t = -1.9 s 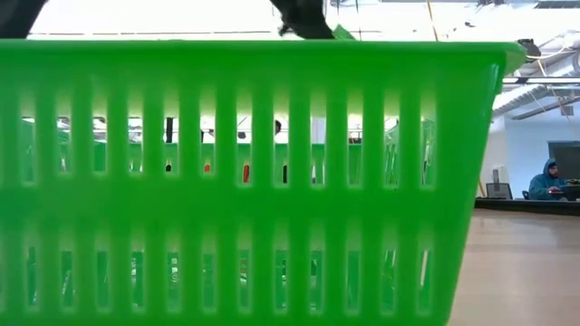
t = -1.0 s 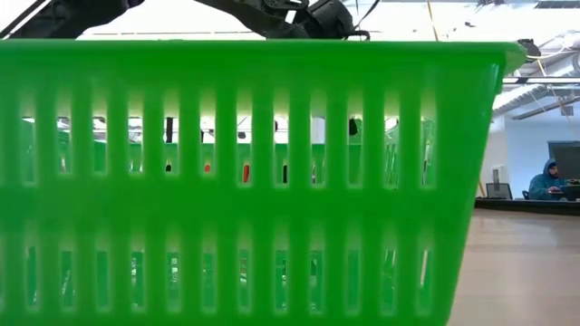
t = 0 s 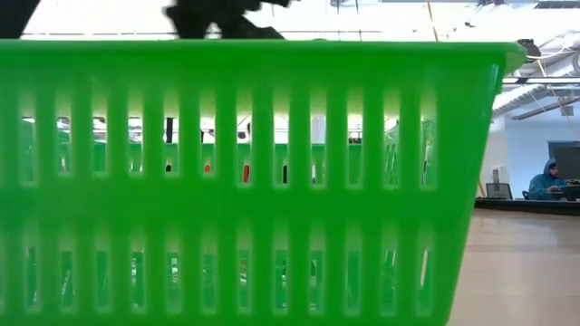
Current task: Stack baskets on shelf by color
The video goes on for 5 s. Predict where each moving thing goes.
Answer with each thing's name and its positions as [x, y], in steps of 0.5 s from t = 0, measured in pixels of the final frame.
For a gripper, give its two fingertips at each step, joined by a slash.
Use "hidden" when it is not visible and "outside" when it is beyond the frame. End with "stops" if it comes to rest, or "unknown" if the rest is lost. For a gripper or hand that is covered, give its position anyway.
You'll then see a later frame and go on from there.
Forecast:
green plastic basket: [237, 181] [237, 181] [237, 181] [252, 180] [324, 126] [384, 64] [363, 95] [357, 112] [351, 130] [347, 141] [348, 142]
left gripper: [283, 60]/[303, 56] [164, 52]/[211, 50] [45, 43]/[119, 43] [84, 146]/[110, 144] [218, 132]/[224, 129] [362, 76]/[366, 73] [360, 95]/[364, 92] [353, 110]/[357, 107] [346, 125]/[350, 122] [342, 133]/[346, 131] [344, 132]/[347, 130]

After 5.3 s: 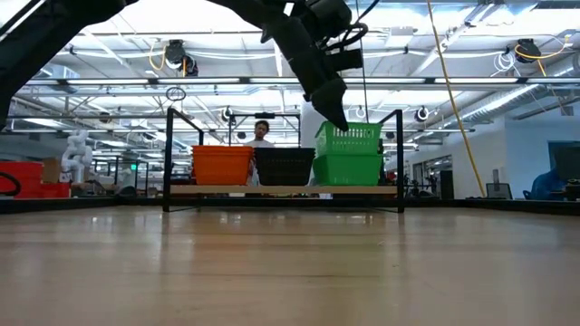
green plastic basket: [348, 142] [347, 147] [346, 167] stops
green plastic basket: hidden hidden hidden hidden hidden hidden hidden hidden hidden [336, 38] [333, 97]
left gripper: [344, 131]/[348, 129] [343, 136]/[347, 133] [335, 154]/[340, 152] outside outside outside outside outside outside [314, 37]/[318, 34] [318, 95]/[322, 93]

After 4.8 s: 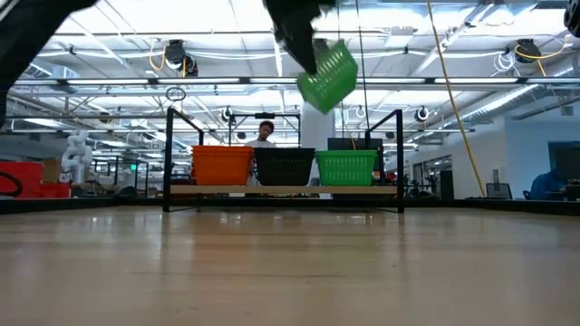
green plastic basket: [329, 78] [340, 125] [340, 124] [342, 135] [341, 135] [340, 138] [340, 143] [341, 161] stops
left gripper: [312, 75]/[315, 73] [327, 125]/[331, 123] [328, 125]/[332, 123] [328, 124]/[332, 122] [336, 124]/[340, 122] [332, 126]/[335, 124] [330, 135]/[334, 133] [326, 147]/[331, 145] [333, 107]/[338, 103] [313, 66]/[322, 55] [213, 52]/[216, 38]

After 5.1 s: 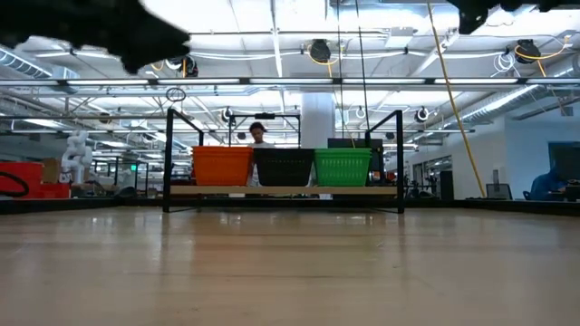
left gripper: [189, 51]/[190, 36] [159, 74]/[159, 61] [149, 89]/[149, 77] [147, 100]/[148, 89] [147, 97]/[148, 87] [150, 103]/[151, 95] [151, 107]/[152, 100] stops
right gripper: outside [445, 14]/[458, 4] [459, 32]/[475, 18] [453, 48]/[468, 36] [442, 57]/[453, 46] [440, 61]/[450, 50] [439, 64]/[447, 53] stops

